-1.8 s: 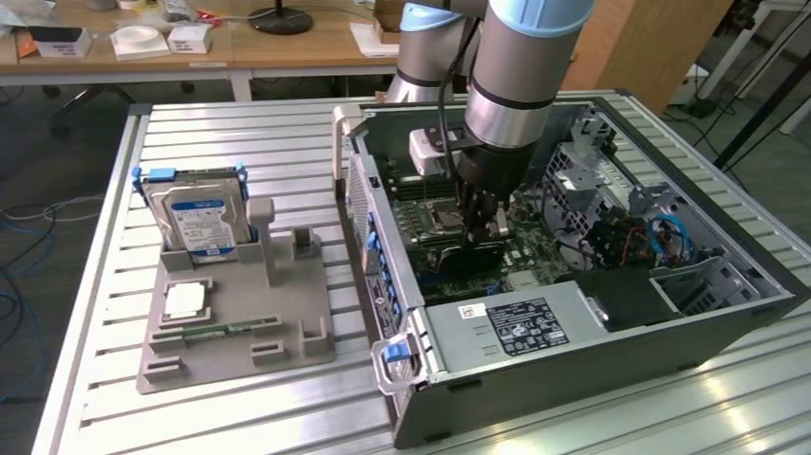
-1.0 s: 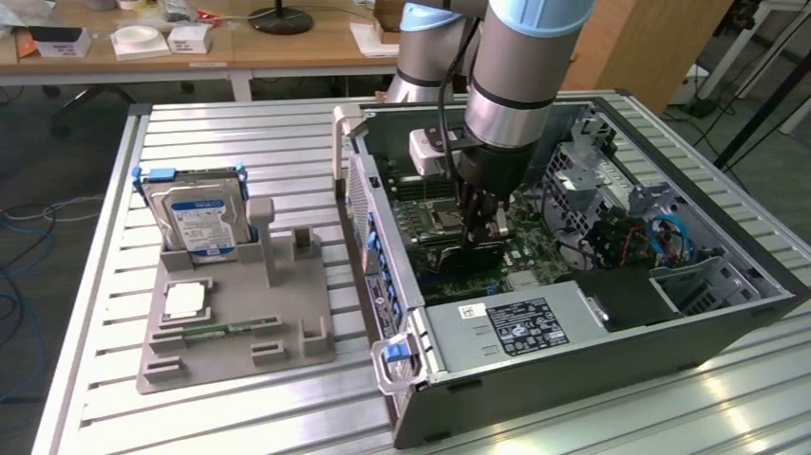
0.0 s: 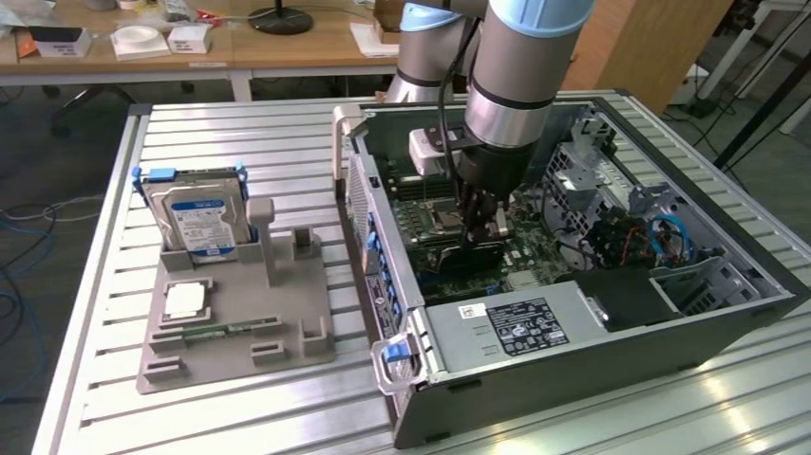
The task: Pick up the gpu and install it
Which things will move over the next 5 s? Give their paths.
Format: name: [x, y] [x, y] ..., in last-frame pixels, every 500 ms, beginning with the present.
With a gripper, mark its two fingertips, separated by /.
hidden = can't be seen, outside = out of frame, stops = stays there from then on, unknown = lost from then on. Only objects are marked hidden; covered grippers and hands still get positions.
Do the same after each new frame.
gripper: [466, 245]/[466, 246] [464, 249]/[465, 249] [464, 248]/[464, 248] [466, 238]/[466, 239] [461, 235]/[461, 235] [451, 234]/[451, 235] [439, 236]/[439, 236] [428, 237]/[429, 237] [420, 237]/[420, 238] [412, 237]/[412, 237] [410, 236]/[410, 237]

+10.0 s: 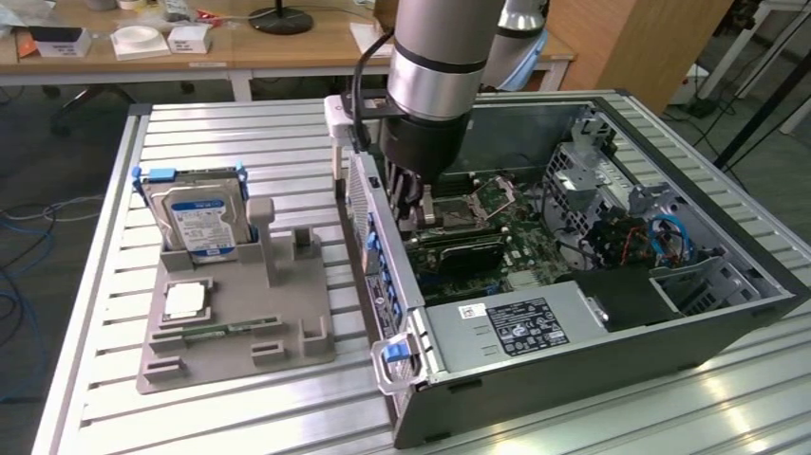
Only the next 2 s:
gripper: [398, 238]/[398, 239] [398, 238]/[398, 239] [399, 231]/[399, 232] [406, 229]/[406, 230] [417, 227]/[417, 227]

